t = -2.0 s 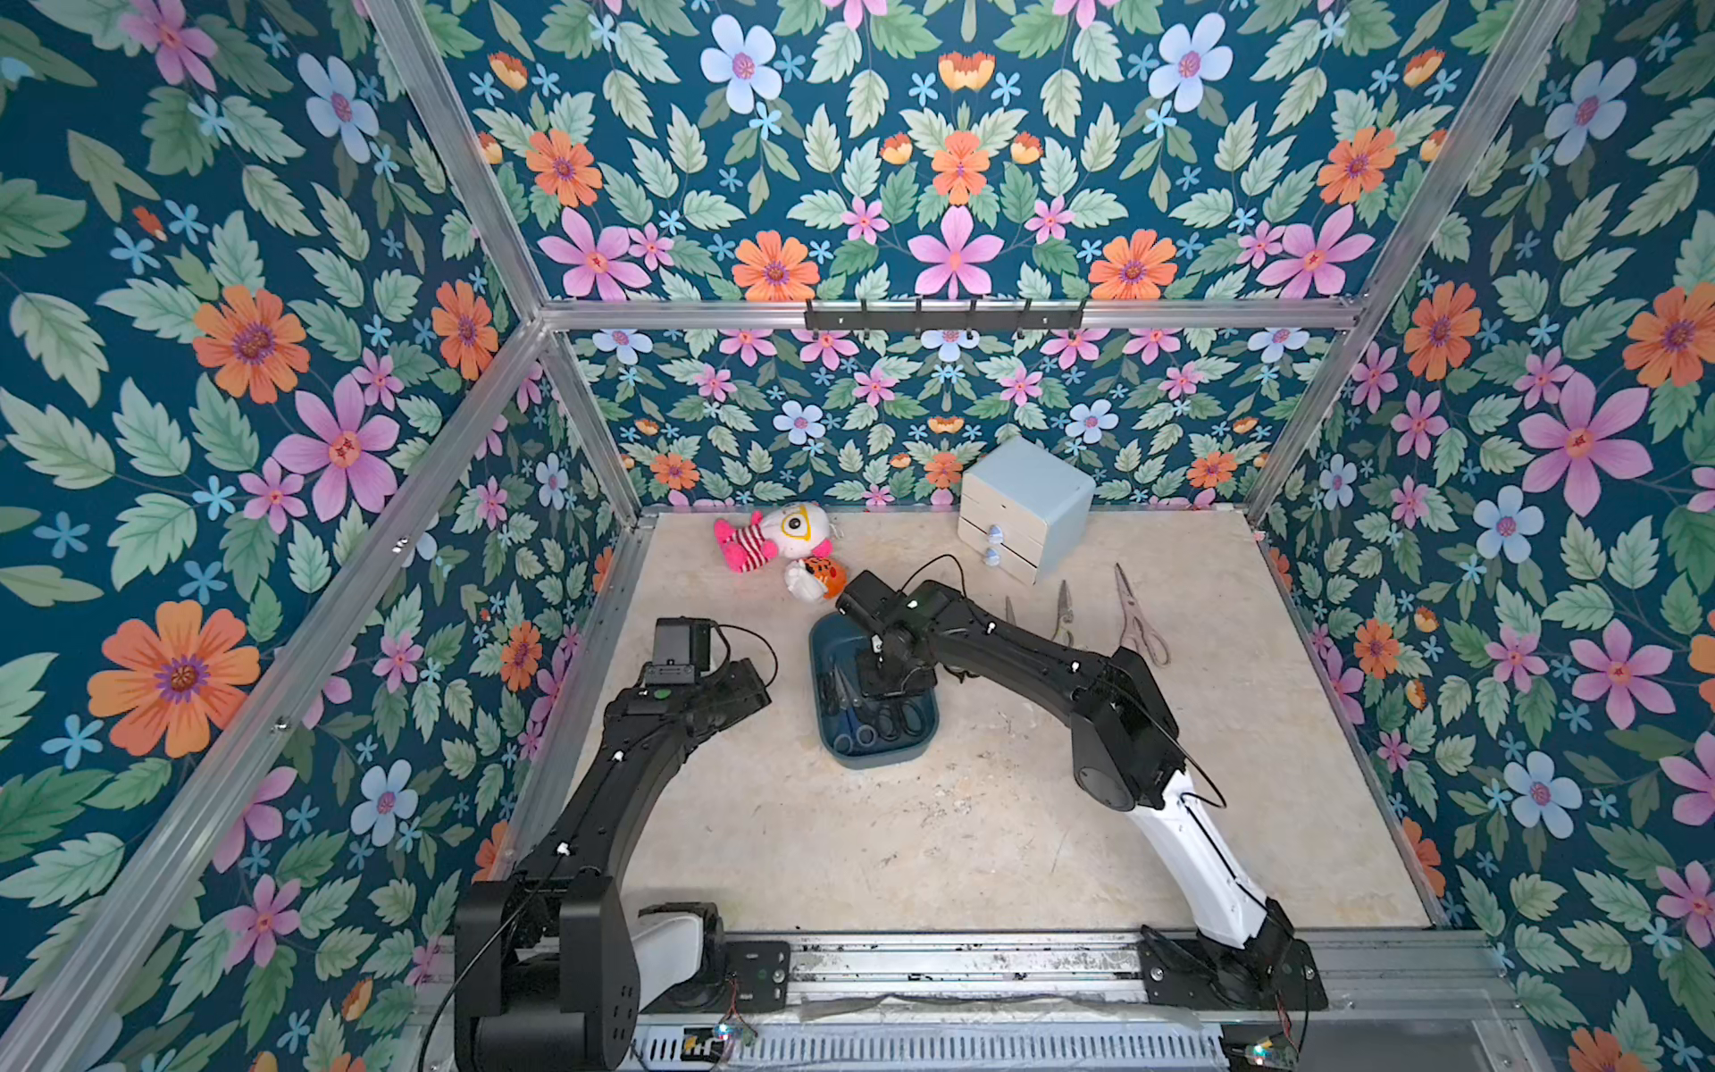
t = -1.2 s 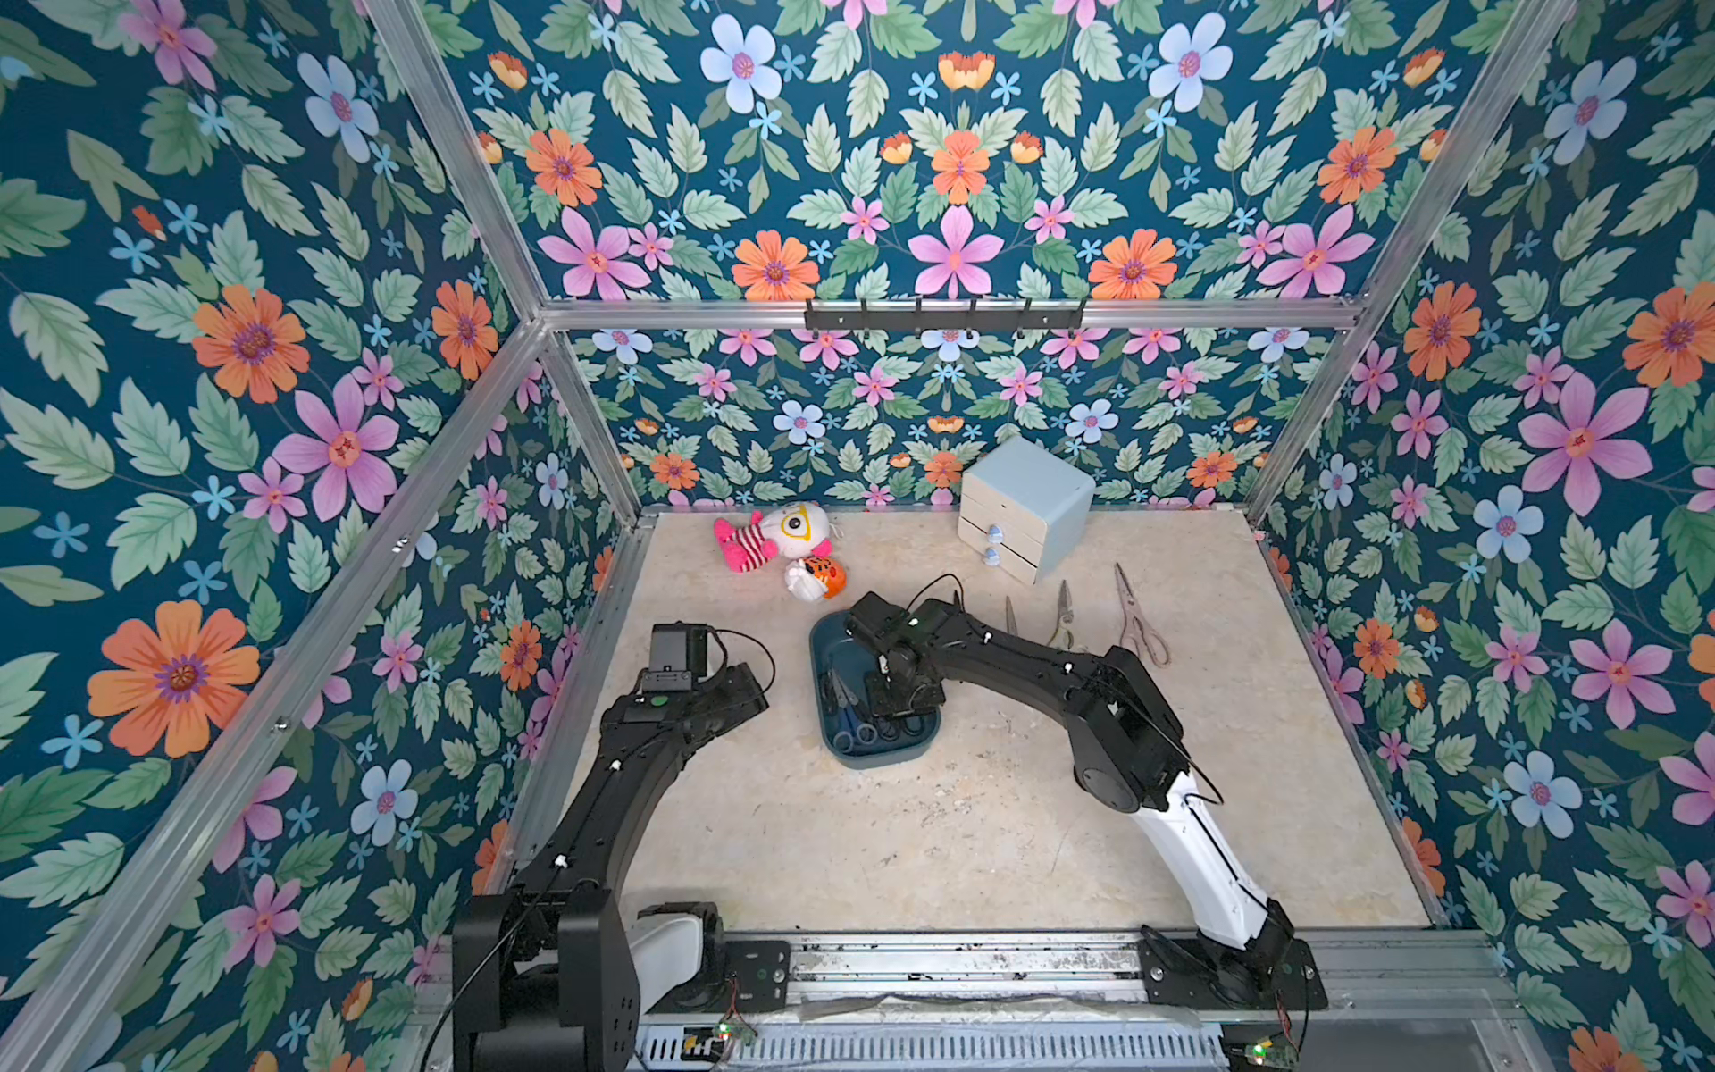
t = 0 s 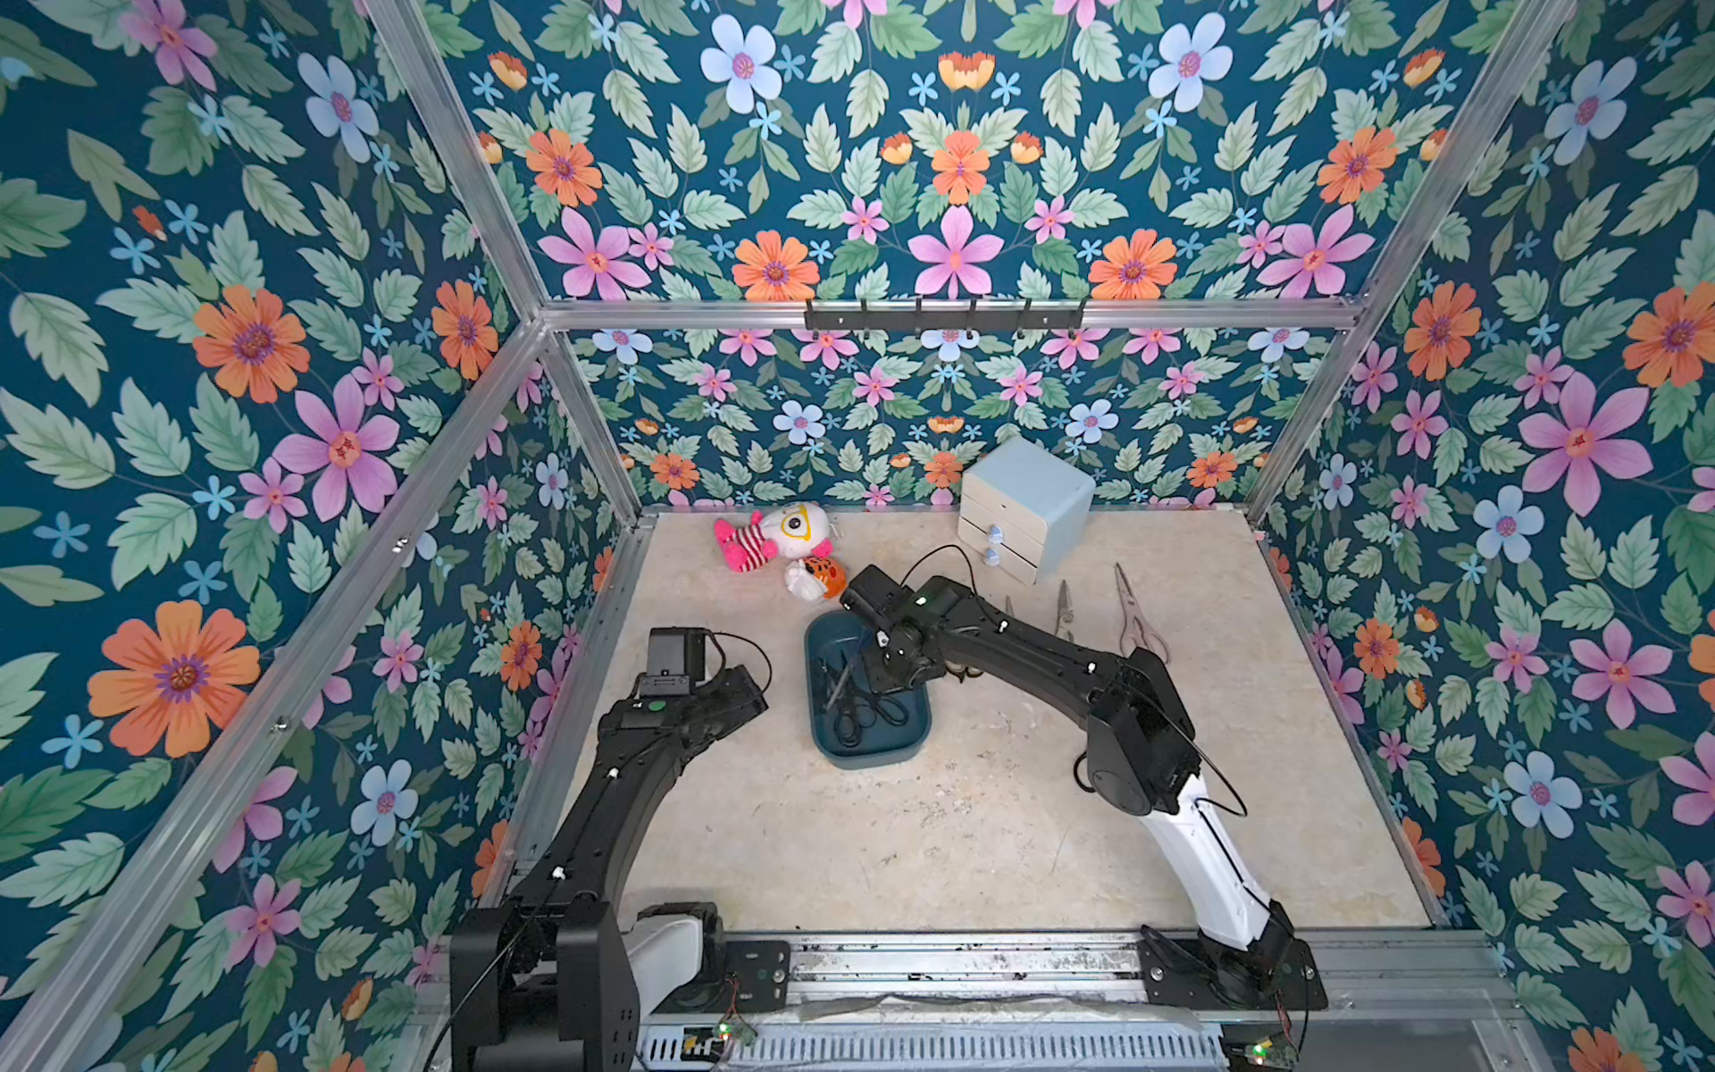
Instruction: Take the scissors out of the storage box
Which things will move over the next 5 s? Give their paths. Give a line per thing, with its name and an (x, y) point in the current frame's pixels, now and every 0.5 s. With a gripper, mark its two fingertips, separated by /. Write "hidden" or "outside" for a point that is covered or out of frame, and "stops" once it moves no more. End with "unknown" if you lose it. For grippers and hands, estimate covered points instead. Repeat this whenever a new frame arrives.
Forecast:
small black-handled scissors: (847, 675) (851, 683) (852, 686) (852, 686) (852, 686) (852, 683) (868, 660) (956, 696) (1022, 741) stops
robot's right gripper: (893, 680)/(894, 679) (893, 702)/(904, 698) (859, 684)/(874, 680) (848, 689)/(866, 689) (852, 689)/(865, 689) (855, 686)/(859, 686) (863, 653)/(865, 653) (993, 714)/(996, 714) (1059, 775)/(1062, 775) (1052, 770)/(1055, 770) (1026, 726)/(1047, 726)

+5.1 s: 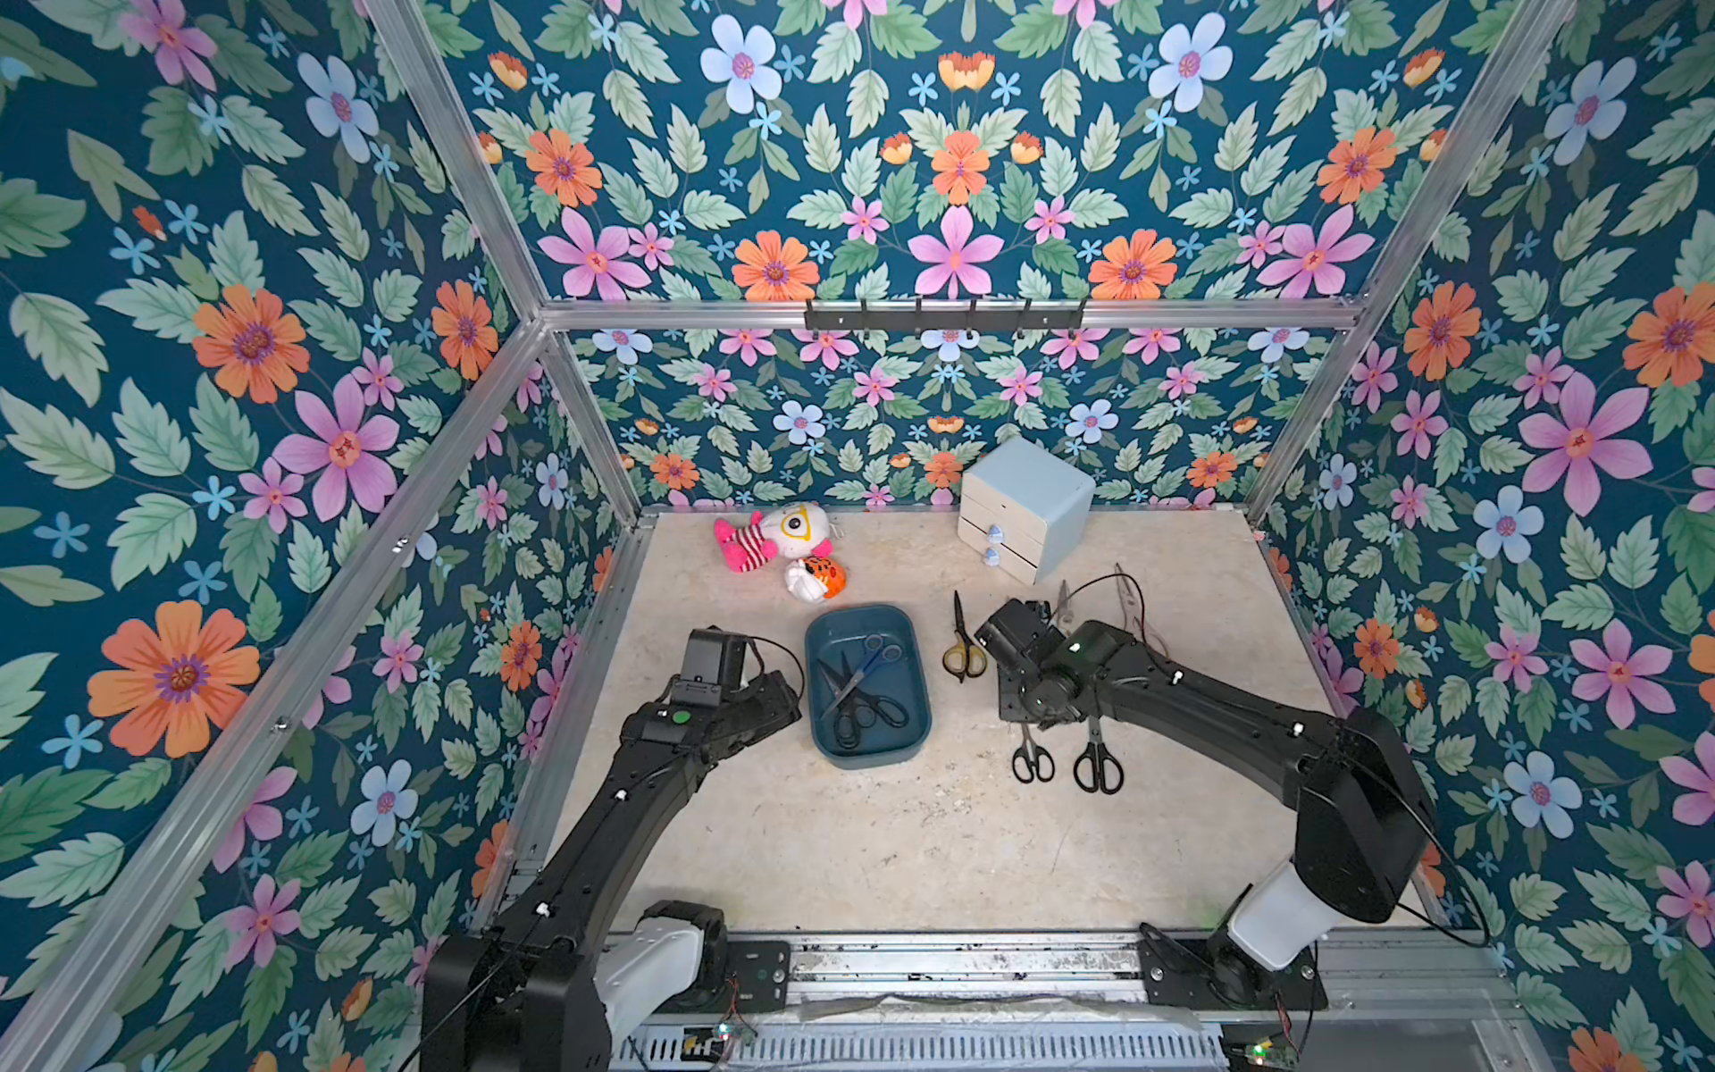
teal storage box: (868, 686) (868, 686) (868, 686) (839, 699) (796, 694) stops
blue-handled scissors: (855, 673) (855, 673) (855, 673) (839, 678) (812, 678) stops
large all-black scissors: (863, 705) (863, 705) (863, 705) (831, 713) (782, 702) stops
small black-handled scissors: (857, 697) (857, 697) (857, 697) (828, 702) (785, 697) stops
robot's left gripper: (755, 721)/(796, 699) (778, 762)/(819, 742) (787, 758)/(829, 740) (728, 757)/(774, 743) (691, 691)/(738, 681) (774, 692)/(813, 672) (780, 718)/(807, 689) (804, 700)/(818, 670) (808, 700)/(822, 671) (815, 683)/(822, 668) (815, 675)/(818, 670)
robot's right gripper: (1017, 702)/(1039, 702) (951, 666)/(972, 667) (952, 672)/(972, 672) (951, 672)/(972, 673) (935, 681)/(955, 681) (921, 665)/(940, 664) (925, 671)/(942, 670) (933, 684)/(950, 683) (941, 686)/(958, 685) stops

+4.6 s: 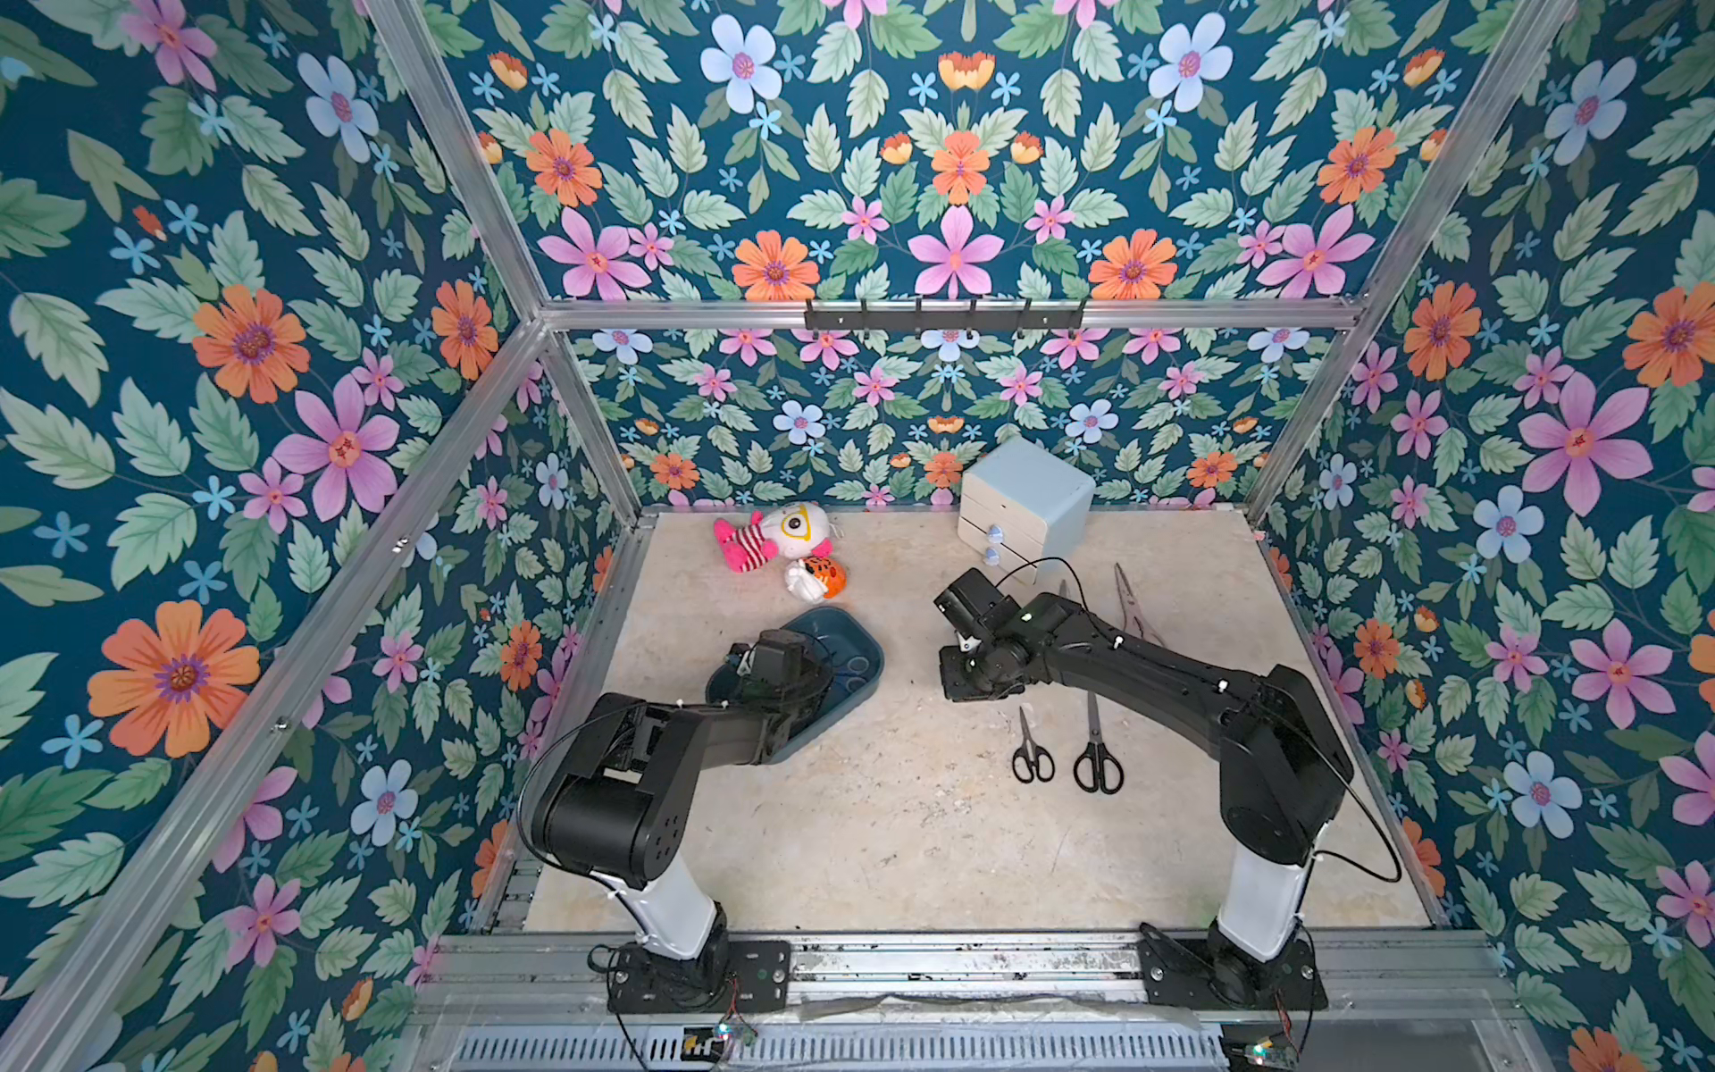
blue-handled scissors: (809, 670) (811, 672) (812, 671) (806, 664) (825, 651) (876, 647) (885, 654) (892, 654) (923, 667) (967, 734) (974, 744)
robot's left gripper: (816, 681)/(821, 670) (814, 675)/(816, 670) (811, 682)/(813, 677) (775, 656)/(777, 652) (820, 618)/(823, 616) (871, 626)/(873, 624) (879, 632)/(881, 630) (881, 636)/(883, 634) (812, 641)/(838, 621) (698, 654)/(735, 624) (667, 666)/(702, 633)
robot's right gripper: (950, 687)/(967, 686) (951, 683)/(967, 682) (948, 682)/(964, 680) (941, 680)/(957, 678) (925, 675)/(941, 676) (915, 673)/(928, 679) (913, 665)/(923, 668) (919, 673)/(922, 674) (950, 685)/(953, 687) (993, 768)/(997, 770) (990, 780)/(994, 782)

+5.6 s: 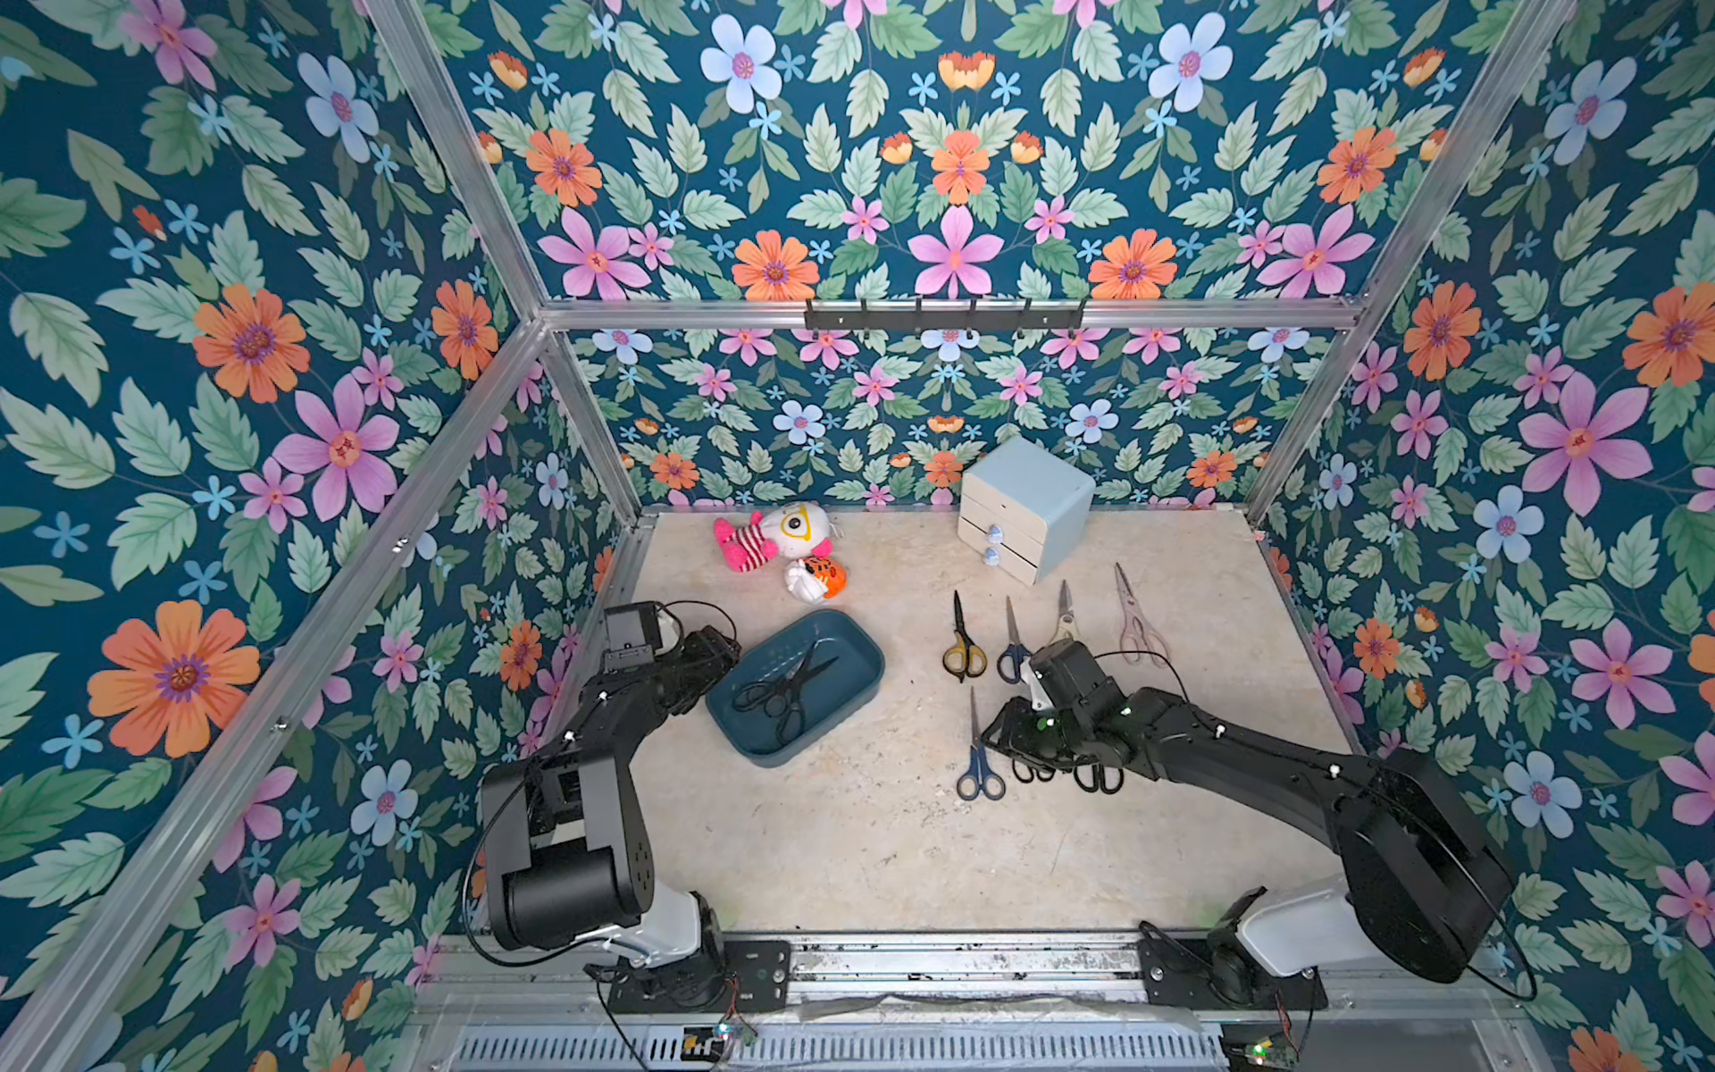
teal storage box: (793, 686) (822, 690) (857, 686) stops
large all-black scissors: (782, 691) (810, 700) (848, 702) (852, 702) (852, 702) (852, 702) (852, 702) (853, 701) (858, 696) (863, 689) (902, 671)
small black-handled scissors: (777, 689) (801, 695) (836, 697) stops
robot's left gripper: (707, 676)/(736, 646) (742, 718)/(766, 686) (789, 719)/(814, 689) (741, 713)/(767, 679) (740, 722)/(766, 688) (740, 725)/(767, 691) (740, 730)/(768, 696) (740, 730)/(768, 696) (740, 732)/(768, 698) (740, 731)/(767, 697) (736, 709)/(763, 676)
robot's right gripper: (981, 740)/(1001, 749) (959, 696)/(979, 704) (918, 697)/(937, 701) (857, 700)/(877, 700) (837, 713)/(879, 713) (838, 717)/(879, 717) (832, 716)/(872, 716) (838, 713)/(867, 713) (851, 715)/(865, 715) (852, 707)/(865, 707) (872, 679)/(886, 678)

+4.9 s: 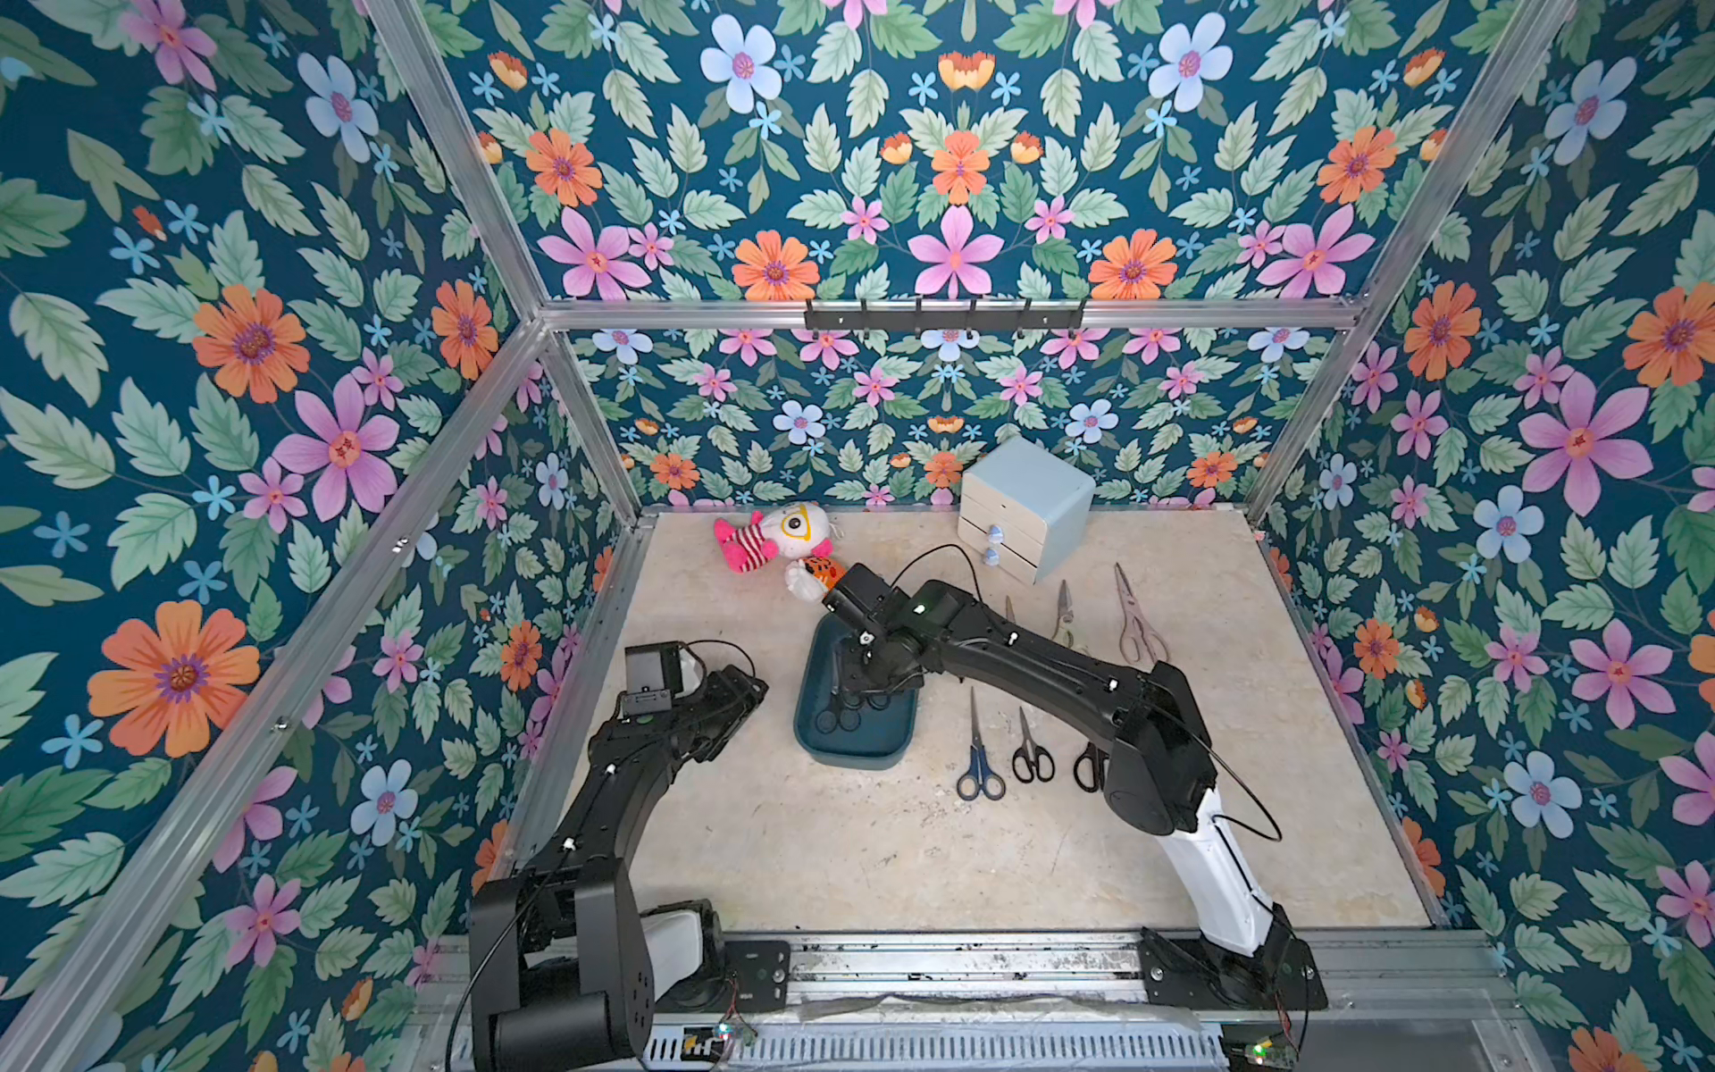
large all-black scissors: (876, 667) (1008, 684) (1140, 700) (1150, 723) (1162, 741) stops
robot's left gripper: (737, 719)/(764, 686) (769, 676)/(802, 652) (779, 660)/(814, 638) (778, 664)/(814, 644) (776, 663)/(813, 643) (774, 664)/(810, 643) (770, 669)/(807, 649) (770, 673)/(806, 653) (751, 678)/(786, 654) stops
robot's right gripper: (856, 680)/(870, 680) (1013, 707)/(1028, 705) (1133, 712)/(1149, 712) (1149, 746)/(1164, 747) (1159, 769)/(1174, 770) (1146, 738)/(1175, 741) (1113, 699)/(1134, 702) (1175, 695)/(1215, 732) (1164, 685)/(1201, 719) (1146, 679)/(1180, 710) (1140, 660)/(1173, 687)

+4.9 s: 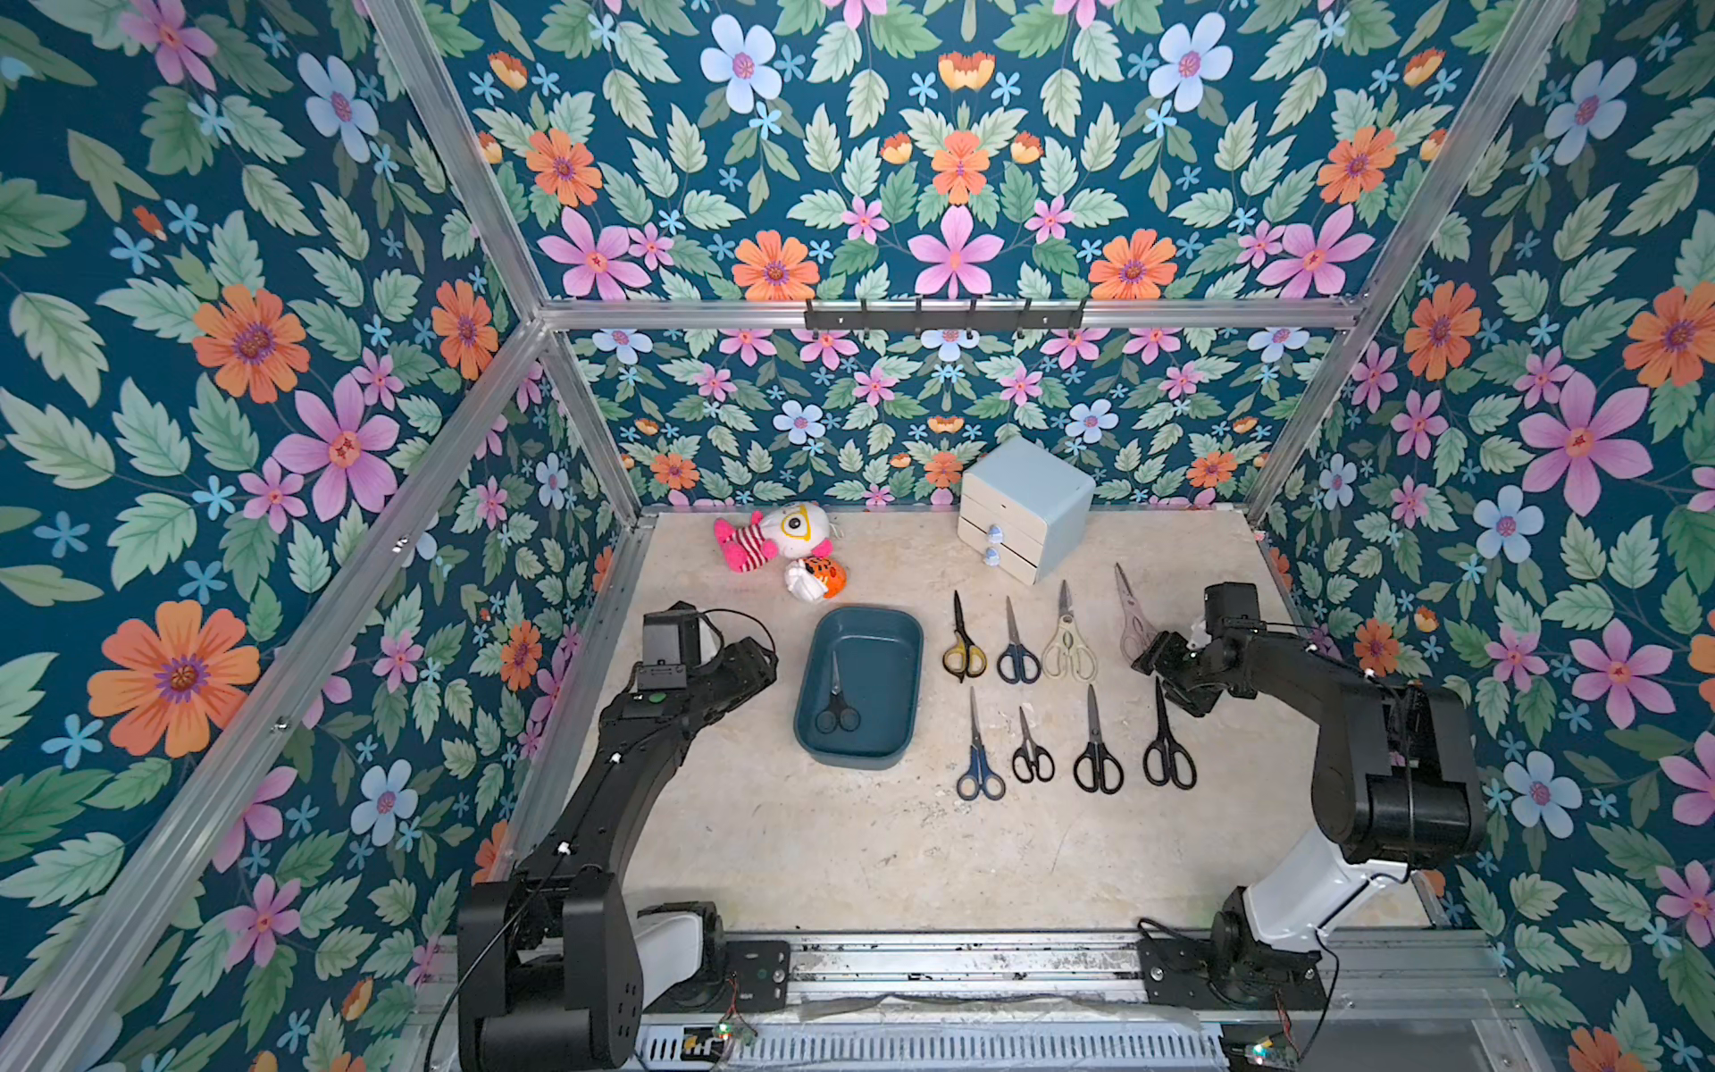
small black-handled scissors: (836, 697) (836, 697) (836, 697) (836, 697) (836, 697) (837, 696) (841, 691) (878, 705) (915, 718) (951, 732) (926, 755)
robot's left gripper: (740, 682)/(775, 658) (743, 691)/(780, 670) (736, 725)/(766, 695) (730, 732)/(760, 701) (728, 734)/(759, 702) (727, 733)/(758, 702) (725, 732)/(756, 702) (719, 727)/(751, 696) stops
robot's right gripper: (1135, 665)/(1166, 693) (1045, 653)/(1071, 663) (863, 661)/(880, 661) (847, 697)/(862, 695) (847, 713)/(862, 710) (849, 711)/(860, 709) (863, 706)/(865, 705) (870, 687)/(873, 686) (889, 679)/(892, 678) (970, 752)/(973, 751) (950, 783)/(952, 782)

